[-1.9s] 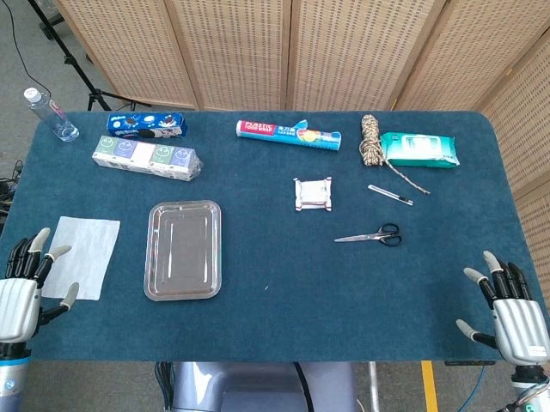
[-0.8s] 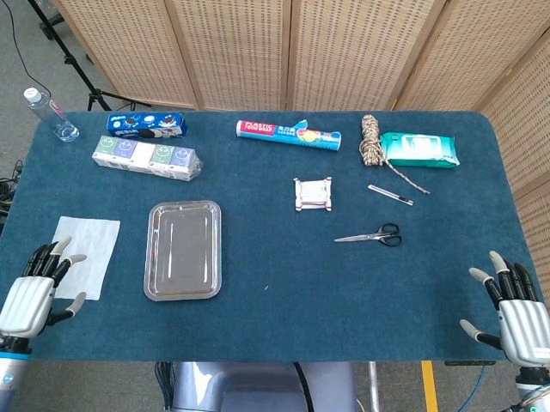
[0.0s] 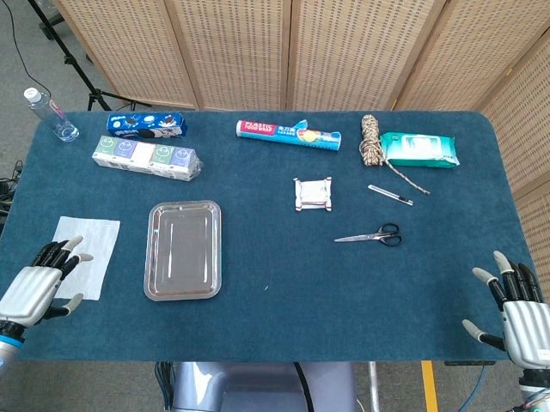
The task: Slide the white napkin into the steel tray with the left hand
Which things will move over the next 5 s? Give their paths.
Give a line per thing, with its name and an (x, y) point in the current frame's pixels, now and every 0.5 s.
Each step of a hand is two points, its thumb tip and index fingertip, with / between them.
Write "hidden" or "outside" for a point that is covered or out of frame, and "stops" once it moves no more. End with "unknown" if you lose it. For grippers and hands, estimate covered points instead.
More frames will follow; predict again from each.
left robot hand: (81, 295)/(92, 257) (64, 303)/(77, 268) (56, 307)/(69, 273) (66, 307)/(77, 273) (77, 306)/(88, 274) (83, 304)/(91, 285) (88, 303)/(95, 287) (88, 302)/(96, 287) (90, 301)/(97, 287) (91, 300)/(97, 288) (91, 300)/(94, 293)

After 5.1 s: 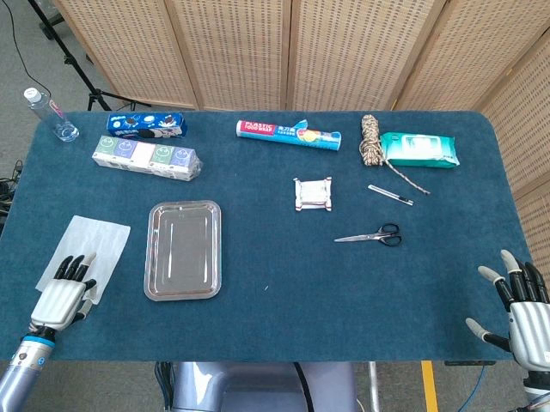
white napkin: (84, 258) (88, 253) (93, 235) (114, 218) (140, 215) (162, 217) (180, 229) (180, 238) (177, 243) (178, 245) (177, 248)
left robot hand: (91, 300)/(93, 294) (88, 296)/(90, 294) (87, 277)/(88, 276) (108, 263)/(110, 261) (132, 260)/(133, 258) (155, 260)/(157, 257) (173, 272)/(174, 269) (177, 281)/(179, 278) (178, 285)/(180, 283) (184, 286)/(185, 284) (187, 288)/(187, 279)
right robot hand: (467, 319)/(479, 268) (467, 319)/(479, 268) (467, 320)/(478, 268) (468, 320)/(480, 268) (470, 319)/(483, 267) (472, 319)/(486, 267) (478, 319)/(494, 267) (479, 320)/(496, 267) stops

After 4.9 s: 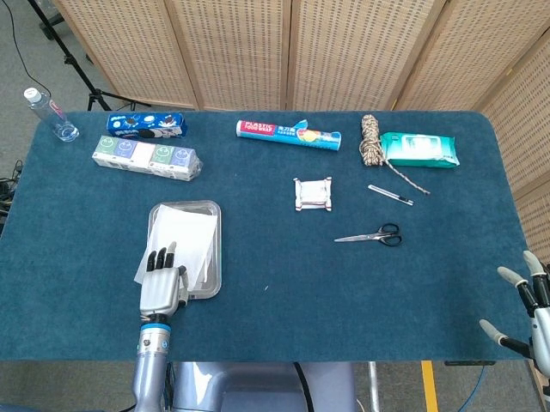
left robot hand: (186, 288)/(187, 287) (192, 286)/(189, 247) (195, 281)/(189, 234) (163, 276)/(156, 230) (153, 279)/(155, 249) (163, 279)/(169, 254) (178, 279)/(185, 255) (184, 286)/(190, 264) (186, 287)/(192, 266) stops

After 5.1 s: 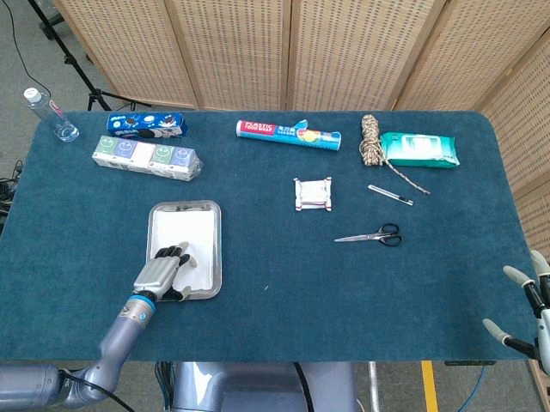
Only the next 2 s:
left robot hand: (190, 287)/(196, 265) (191, 286)/(197, 265) (191, 283)/(198, 261) (182, 262)/(187, 237) (162, 258)/(165, 229)

